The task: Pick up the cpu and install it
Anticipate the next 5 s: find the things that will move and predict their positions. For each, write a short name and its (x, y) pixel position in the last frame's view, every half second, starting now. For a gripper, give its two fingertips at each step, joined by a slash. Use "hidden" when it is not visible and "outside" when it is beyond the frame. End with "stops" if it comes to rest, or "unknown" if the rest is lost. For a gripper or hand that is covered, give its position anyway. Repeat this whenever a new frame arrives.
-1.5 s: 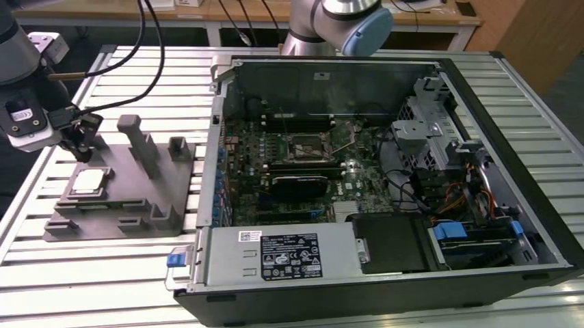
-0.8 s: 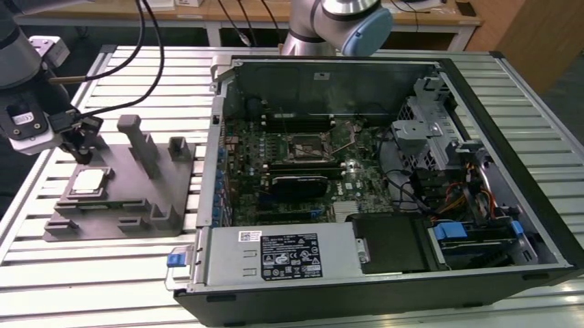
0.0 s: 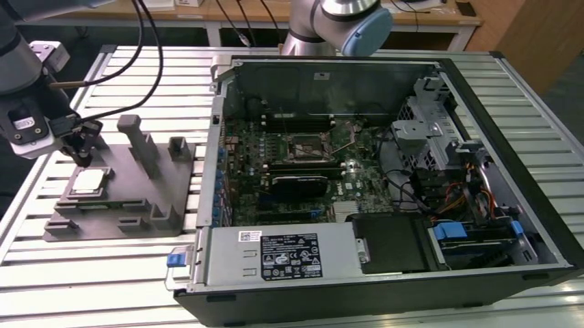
gripper: (96, 169)/(96, 169) (95, 171)/(95, 171) (96, 173)/(95, 173) (96, 176)/(96, 176) (96, 178)/(96, 178) (97, 181)/(96, 181) (97, 183)/(96, 183) (97, 184)/(97, 184) stops

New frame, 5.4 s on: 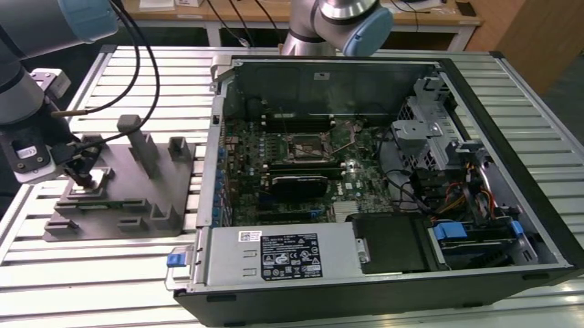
gripper: (96, 188)/(95, 188) (99, 188)/(92, 188) (104, 188)/(86, 187) (109, 187)/(79, 186) (111, 187)/(77, 186) stops

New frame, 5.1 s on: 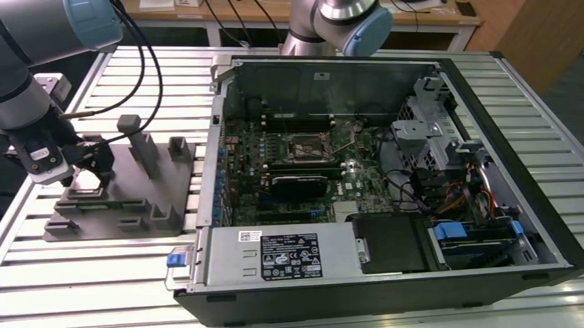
silver square CPU: (89, 181) (89, 181) (89, 181) (89, 181) (89, 181) (88, 181) (87, 180) (85, 178) (83, 176) (81, 174) (79, 172)
gripper: (114, 186)/(81, 188) (113, 187)/(84, 188) (112, 187)/(84, 188) (112, 186)/(84, 188) (111, 187)/(86, 188) (111, 187)/(86, 188) (110, 186)/(85, 188) (109, 185)/(84, 186) (107, 182)/(82, 184) stops

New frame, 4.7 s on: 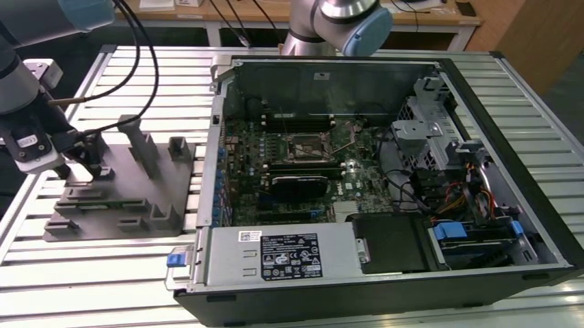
silver square CPU: (80, 173) (78, 171) (76, 169) (74, 166) (72, 163) (69, 160) (67, 158) (64, 156) (62, 153) (60, 151) (58, 148)
gripper: (105, 180)/(79, 181) (103, 178)/(78, 179) (102, 176)/(76, 177) (100, 174)/(74, 175) (98, 172)/(72, 173) (96, 169)/(70, 171) (95, 167)/(67, 168) (93, 165)/(65, 166) (91, 163)/(63, 164) (89, 160)/(61, 162) (87, 158)/(59, 159)

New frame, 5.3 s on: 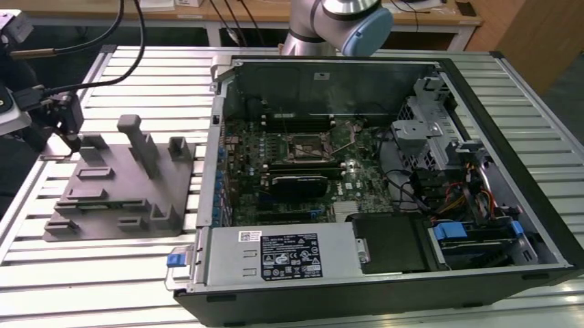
silver square CPU: (57, 147) (54, 143) (51, 140) (47, 137) (43, 132) (39, 128) (33, 121) (28, 115) (22, 109) (17, 104) (13, 99)
gripper: (86, 156)/(57, 158) (84, 153)/(55, 155) (81, 150)/(52, 152) (79, 147)/(49, 148) (75, 143)/(45, 144) (72, 139)/(41, 140) (68, 134)/(36, 135) (63, 128)/(31, 129) (59, 123)/(26, 124) (55, 118)/(22, 119) (51, 113)/(17, 114)

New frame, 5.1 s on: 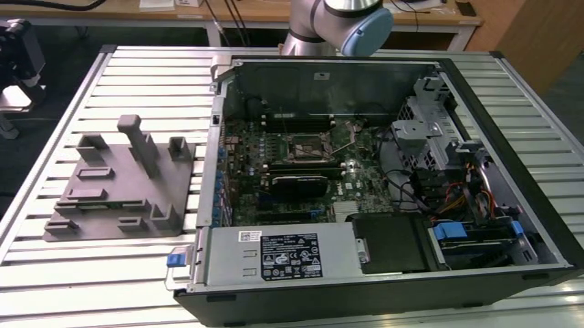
silver square CPU: (12, 97) (7, 91) (5, 87) (5, 86) (5, 84) (11, 84) (21, 84) (31, 84) (41, 84) (49, 84) (56, 84)
gripper: (50, 112)/(16, 113) (45, 106)/(10, 107) (41, 100)/(5, 101) (40, 99)/(4, 100) (42, 99)/(6, 100) (49, 99)/(13, 100) (58, 99)/(22, 100) (69, 99)/(33, 100) (78, 99)/(43, 100) (84, 99)/(49, 100) (91, 98)/(55, 99)

